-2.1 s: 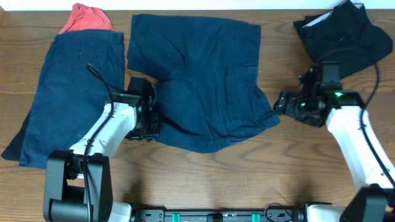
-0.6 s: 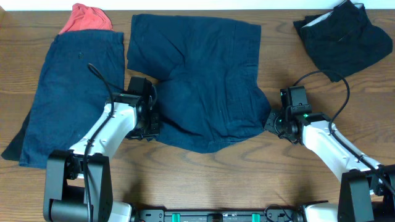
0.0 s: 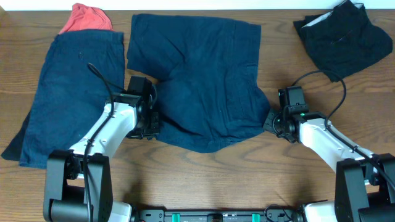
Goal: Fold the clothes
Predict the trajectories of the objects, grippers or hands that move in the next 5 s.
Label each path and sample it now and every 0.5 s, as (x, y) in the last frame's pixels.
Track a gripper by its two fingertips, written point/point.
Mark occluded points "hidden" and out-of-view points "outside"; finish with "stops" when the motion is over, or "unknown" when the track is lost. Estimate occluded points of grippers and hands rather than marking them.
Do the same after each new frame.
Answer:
navy blue shorts: (205, 79) (210, 78) (225, 88) (227, 102) (229, 105) stops
robot's left gripper: (149, 131)/(150, 131) (145, 132)/(146, 132) (139, 123)/(139, 123) (135, 105)/(136, 105) (148, 64)/(148, 64) (161, 51)/(162, 51) (174, 57)/(175, 57) (182, 73)/(189, 75) (182, 82)/(191, 84) (188, 85)/(196, 88) (188, 85)/(196, 88)
robot's right gripper: (266, 124)/(272, 127) (281, 121)/(281, 121) (301, 126)/(301, 126) (316, 119)/(316, 119) (314, 108)/(314, 108) (308, 97)/(308, 97) (306, 100)/(306, 100) stops

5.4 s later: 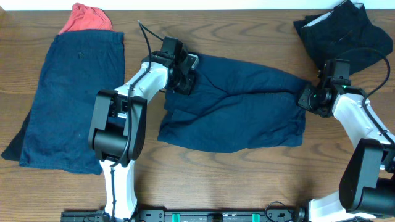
navy blue shorts: (231, 104) (231, 104) (230, 101) (231, 91) (232, 88) (231, 92) (230, 95) (229, 96) (228, 95) (229, 93) (233, 90)
robot's left gripper: (192, 87)/(192, 87) (190, 78)/(190, 78) (179, 52)/(180, 52) (176, 34)/(177, 34) (164, 53)/(165, 53) (148, 70)/(149, 70) (137, 91)/(138, 91) (157, 54)/(157, 54) (173, 41)/(173, 41) (180, 34)/(181, 34) (182, 37)/(184, 37)
robot's right gripper: (305, 103)/(305, 103) (305, 102)/(305, 102) (307, 93)/(307, 93) (310, 77)/(310, 77) (307, 80)/(307, 80) (313, 100)/(313, 100) (312, 124)/(312, 124) (314, 107)/(314, 107) (305, 93)/(305, 93) (300, 90)/(300, 90) (305, 81)/(307, 81)

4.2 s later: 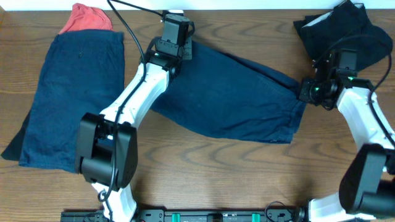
navy blue shorts: (227, 94) (231, 92) (233, 89) (233, 89) (233, 89) (227, 84) (227, 86) (227, 89) stops
robot's left gripper: (176, 36)/(177, 36) (182, 36)/(182, 36) (167, 36)/(192, 36) (160, 43)/(187, 48) (147, 50)/(175, 56) (141, 52)/(169, 58) (161, 61)/(185, 70) (165, 83)/(173, 85) (169, 83)/(171, 83) stops
robot's right gripper: (302, 93)/(302, 93) (302, 87)/(302, 87) (300, 72)/(324, 79) (285, 65)/(307, 69) (244, 90)/(264, 89) (234, 85)/(255, 78) (232, 91)/(253, 84) (266, 67)/(292, 66) (281, 84)/(307, 89) (297, 94)/(322, 102) (293, 100)/(310, 108)

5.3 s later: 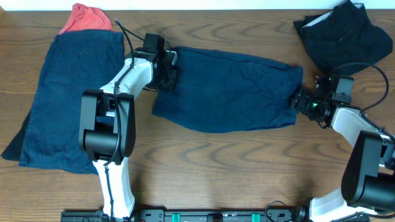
navy blue shorts: (226, 90) (226, 90) (230, 88) (226, 85) (212, 85) (201, 86) (197, 86) (192, 86) (188, 86) stops
robot's left gripper: (171, 85)/(172, 85) (171, 85)/(172, 85) (171, 85)/(171, 85) (173, 86)/(174, 86) (173, 85)/(174, 85) (173, 84)/(174, 84) (151, 82)/(161, 81) (134, 66)/(145, 65) (125, 66)/(136, 65) (125, 70)/(137, 68) (128, 75)/(138, 73)
robot's right gripper: (290, 97)/(304, 106) (290, 95)/(291, 95) (296, 92)/(296, 92) (290, 60)/(290, 60) (225, 54)/(225, 54) (196, 63)/(196, 63) (193, 63)/(193, 63) (181, 63)/(184, 63) (168, 71)/(191, 64) (176, 75)/(197, 68) (167, 86)/(187, 71)

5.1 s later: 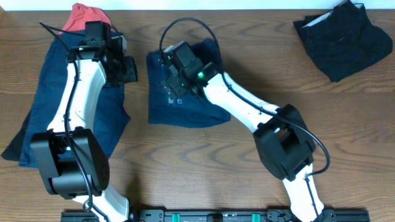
navy blue shorts: (188, 86) (192, 87) (198, 89) (200, 90) (201, 88) (201, 80) stops
robot's left gripper: (125, 76)/(136, 73) (122, 76)/(133, 74) (150, 86)/(158, 86) (162, 97)/(165, 96) (167, 95)/(168, 95) (169, 80)/(170, 80) stops
robot's right gripper: (166, 87)/(186, 72) (192, 91)/(197, 87) (196, 68)/(200, 65) (197, 67)/(201, 64) (190, 65)/(196, 61) (186, 63)/(194, 58) (180, 78)/(197, 67) (177, 79)/(190, 70) (179, 78)/(191, 71) (179, 84)/(189, 78) (187, 79)/(188, 79)

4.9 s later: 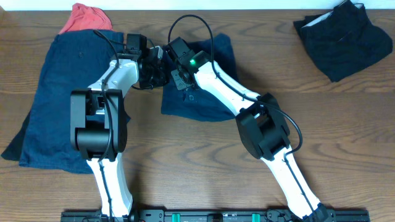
navy blue shorts: (201, 80) (204, 80) (201, 79) (199, 78) (196, 78) (190, 79) (186, 79) (179, 80) (171, 81) stops
robot's left gripper: (169, 79)/(170, 79) (170, 80)/(171, 79) (170, 79)/(171, 79) (170, 79)/(171, 79) (167, 79)/(177, 76) (160, 82)/(177, 77) (138, 85)/(162, 78) (102, 71)/(128, 61) (93, 70)/(119, 58) stops
robot's right gripper: (186, 79)/(188, 79) (205, 61)/(205, 61) (199, 48)/(199, 48) (178, 54)/(178, 54) (171, 59)/(171, 59) (170, 56)/(170, 56) (169, 56)/(169, 56) (162, 56)/(162, 56) (125, 84)/(147, 72) (174, 83)/(195, 72) (196, 95)/(201, 91)

